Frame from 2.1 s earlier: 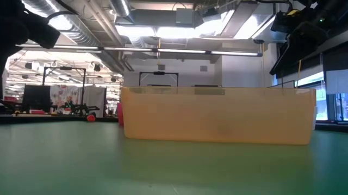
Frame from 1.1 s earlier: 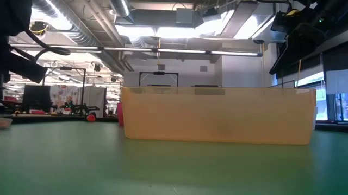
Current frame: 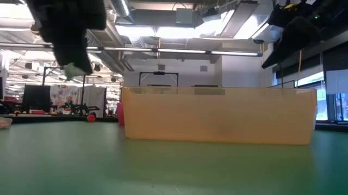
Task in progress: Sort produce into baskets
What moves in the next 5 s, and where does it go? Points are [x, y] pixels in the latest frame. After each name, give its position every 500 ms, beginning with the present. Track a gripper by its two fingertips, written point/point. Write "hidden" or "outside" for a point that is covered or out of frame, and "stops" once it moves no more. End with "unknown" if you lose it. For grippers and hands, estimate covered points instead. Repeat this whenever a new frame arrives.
pale pinkish produce piece: [3, 123] [3, 123] [3, 123] [3, 123] [3, 123] [3, 123] hidden hidden hidden hidden [176, 61]
robot's left gripper: [90, 73]/[90, 72] [169, 55]/[169, 55] [179, 68]/[184, 58] [106, 76]/[108, 67] [39, 100]/[37, 98] [9, 111]/[9, 111] outside [26, 121]/[26, 120] [133, 63]/[133, 62] [167, 49]/[168, 48] [179, 64]/[184, 57]
robot's right gripper: [265, 63]/[263, 68] [263, 61]/[261, 66] [254, 53]/[253, 59] [260, 52]/[255, 61] [265, 55]/[258, 64] [267, 56]/[259, 66] [256, 51]/[251, 60] [255, 53]/[250, 61] [250, 49]/[245, 58] [246, 46]/[241, 54] [248, 49]/[243, 57]

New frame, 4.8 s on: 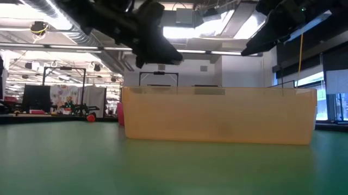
robot's left gripper: [179, 62]/[182, 59] [152, 61]/[158, 52] [98, 70]/[112, 71] [89, 87]/[102, 90] [85, 100]/[99, 103] [81, 103]/[95, 105] [80, 108]/[94, 110] [76, 114]/[91, 117] [86, 112]/[99, 113] [89, 115]/[98, 115] [92, 117]/[94, 117]
robot's right gripper: [246, 46]/[242, 55] [248, 48]/[243, 57] [247, 50]/[244, 59] [247, 53]/[245, 62] [248, 55]/[246, 63] [247, 54]/[246, 62] [240, 50]/[238, 58] [234, 45]/[233, 55] [230, 51]/[231, 58] stops

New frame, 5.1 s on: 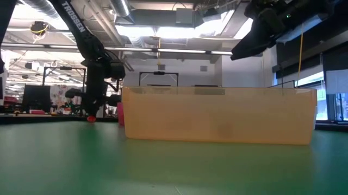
small round red fruit: [91, 119] [121, 89] [139, 71] hidden hidden hidden hidden hidden hidden hidden hidden
robot's left gripper: [93, 118]/[94, 118] [106, 100]/[106, 100] [168, 46]/[168, 46] [181, 44]/[182, 43] [178, 40]/[180, 22] outside outside outside outside outside outside
robot's right gripper: [232, 53]/[232, 60] [237, 56]/[234, 64] [257, 52]/[244, 67] [322, 36]/[284, 65] [318, 43]/[284, 66] [319, 46]/[284, 67] [325, 57]/[289, 74] [327, 60]/[291, 76] [323, 73]/[296, 83] [316, 73]/[292, 82] [316, 72]/[292, 82]

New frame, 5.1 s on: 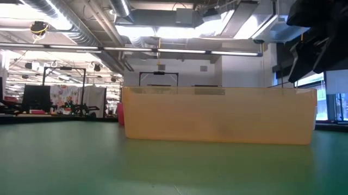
brown rounded produce piece: hidden [109, 44] [175, 48] hidden hidden hidden hidden hidden hidden hidden hidden
pale vegetable with stalk: hidden hidden hidden hidden hidden hidden hidden hidden hidden [64, 55] [166, 46]
robot's left gripper: outside [121, 48]/[121, 47] [181, 48]/[182, 47] [181, 61]/[191, 50] [120, 54]/[118, 5] outside outside outside outside [78, 60]/[77, 57] [171, 50]/[173, 47]
robot's right gripper: [315, 72]/[292, 82] [309, 64]/[287, 78] [301, 58]/[282, 73] [297, 60]/[278, 72] [298, 60]/[278, 72] stops

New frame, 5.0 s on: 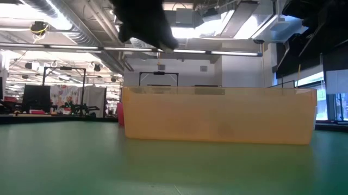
pale vegetable with stalk: [166, 46] [184, 101] [194, 133] stops
greyish-brown produce piece: hidden hidden hidden hidden hidden hidden hidden [56, 41] [160, 50] [173, 72] hidden
robot's left gripper: [171, 50]/[173, 47] [178, 57]/[190, 45] [172, 52]/[183, 29] [4, 55]/outside outside outside outside [69, 41]/[68, 34] [172, 49]/[173, 47] [172, 68]/[179, 64] [171, 66]/[179, 60]
robot's right gripper: [300, 60]/[280, 73] [301, 60]/[280, 73] [300, 59]/[280, 72] [300, 59]/[280, 73] [301, 59]/[281, 73] [298, 59]/[279, 73] [298, 60]/[279, 72] [290, 49]/[273, 66] [329, 50]/[301, 77] outside/[345, 101] outside

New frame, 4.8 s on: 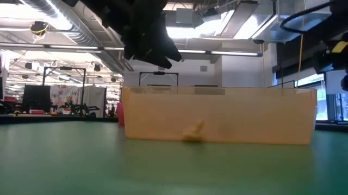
robot's right gripper: outside outside outside [302, 77]/[299, 78] [258, 68]/[256, 71] [340, 75]/[321, 82] outside outside outside [271, 57]/[269, 58] [256, 66]/[252, 68]

